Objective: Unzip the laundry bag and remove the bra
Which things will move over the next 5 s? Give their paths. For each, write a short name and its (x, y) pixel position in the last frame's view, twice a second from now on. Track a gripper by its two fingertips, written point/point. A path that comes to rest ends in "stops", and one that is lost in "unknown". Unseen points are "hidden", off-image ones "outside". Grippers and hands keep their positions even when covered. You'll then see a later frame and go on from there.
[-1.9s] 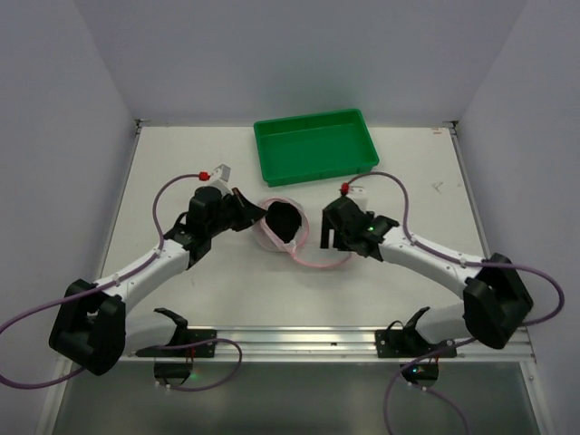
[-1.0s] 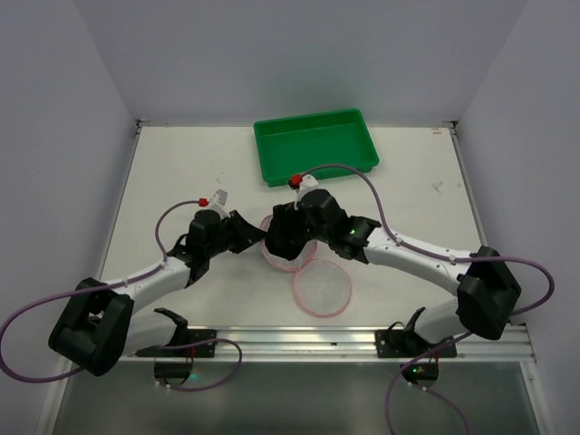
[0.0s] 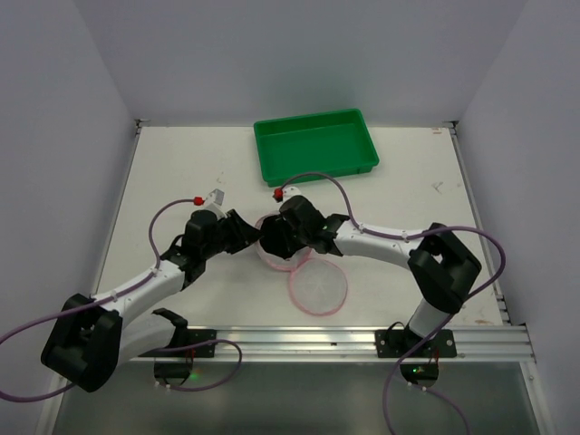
white mesh laundry bag with pink trim: (301, 262) (297, 258) (296, 258) (278, 271) (260, 282) (255, 286) stops
black bra: (279, 237) (280, 233) (289, 229) (276, 247) (273, 230) (281, 170) (313, 115) (325, 134) (334, 148) stops
robot's left gripper: (256, 236)/(262, 233) (257, 233)/(263, 230) (250, 225)/(258, 221) (234, 209)/(244, 204) (220, 205)/(231, 200) (215, 208)/(227, 204) (211, 210)/(223, 206) (212, 211)/(225, 208) (219, 218)/(232, 216) (240, 239)/(251, 238) (237, 243)/(249, 242)
robot's right gripper: (287, 240)/(288, 240) (288, 231)/(288, 231) (296, 225)/(297, 225) (276, 253)/(276, 253) (272, 249)/(272, 248) (280, 188)/(280, 188) (326, 115)/(326, 115) (336, 143)/(346, 143) (316, 141)/(344, 141) (263, 239)/(288, 227) (272, 244)/(284, 238)

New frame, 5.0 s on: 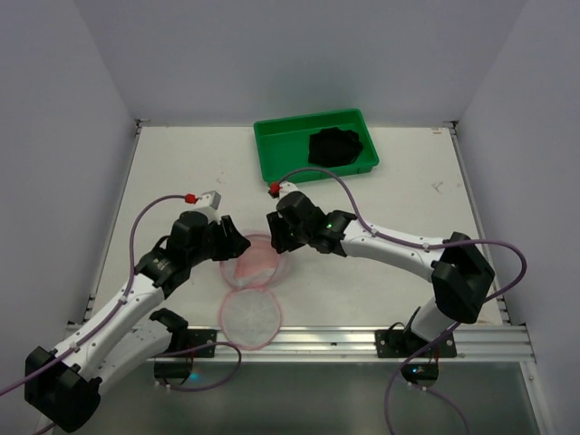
white mesh laundry bag with pink trim: (254, 286) (256, 286) (256, 285) (262, 281) (279, 271) (269, 270) (268, 280) (274, 279) (276, 278) (277, 277) (286, 273)
pink bra: (256, 257) (259, 255) (261, 254) (269, 250) (284, 241) (272, 219) (270, 161) (285, 118) (298, 125) (296, 142) (295, 147)
robot's left gripper: (237, 243)/(249, 242) (249, 251)/(264, 250) (245, 253)/(269, 251) (268, 252)/(268, 252) (282, 244)/(282, 244) (261, 214)/(261, 214) (249, 149)/(249, 149) (269, 96)/(269, 96) (292, 110)/(292, 110) (285, 140)/(299, 142) (273, 121)/(295, 122)
robot's right gripper: (273, 243)/(283, 239) (281, 237)/(281, 237) (281, 240)/(281, 240) (286, 242)/(286, 242) (300, 228)/(300, 228) (305, 246)/(305, 246) (309, 251)/(309, 251) (316, 243)/(316, 243) (314, 243)/(314, 243) (314, 243)/(314, 243) (325, 230)/(325, 230)

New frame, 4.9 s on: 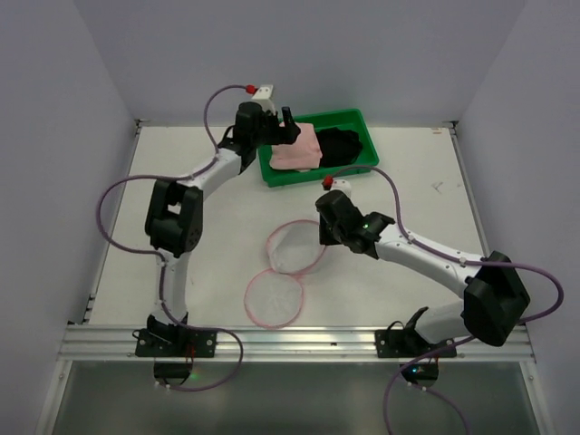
white mesh laundry bag with pink trim: (285, 274) (290, 270) (294, 268) (294, 268) (294, 268) (294, 268) (293, 267) (291, 252) (298, 251) (300, 251) (303, 250)
robot's left gripper: (278, 129)/(299, 130) (232, 147)/(261, 145) (184, 192)/(216, 188) (151, 204)/(182, 192) (147, 205)/(178, 191) (145, 205)/(176, 191) (144, 205)/(175, 191) (150, 203)/(180, 190) (165, 202)/(193, 192) (174, 200)/(200, 192) (190, 202)/(214, 197)
robot's right gripper: (323, 233)/(323, 233) (322, 229)/(333, 234) (291, 250)/(317, 238) (266, 318)/(274, 301) (255, 320)/(260, 309) (258, 319)/(261, 313) (258, 312)/(258, 312) (258, 241)/(258, 241) (291, 236)/(291, 236) (314, 239)/(314, 239) (323, 246)/(323, 246)

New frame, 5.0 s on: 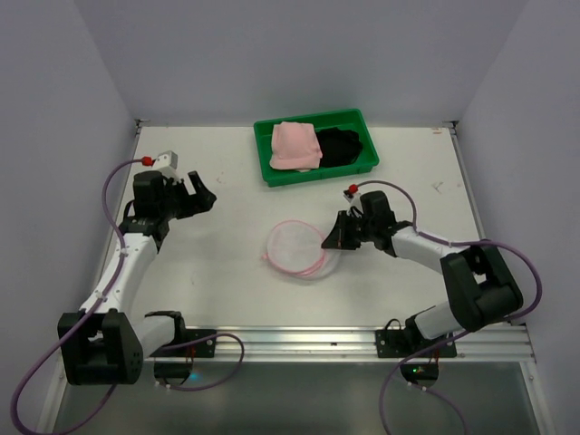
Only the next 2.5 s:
robot's left gripper: (190, 202)/(214, 197) (190, 202)/(214, 196) (187, 202)/(213, 196) (144, 178)/(178, 169) (105, 198)/(146, 187) (105, 210)/(145, 198)
robot's right gripper: (322, 245)/(322, 245) (319, 239)/(326, 241) (328, 210)/(352, 213) (417, 181)/(453, 193) (460, 213)/(498, 224) (459, 220)/(497, 230)

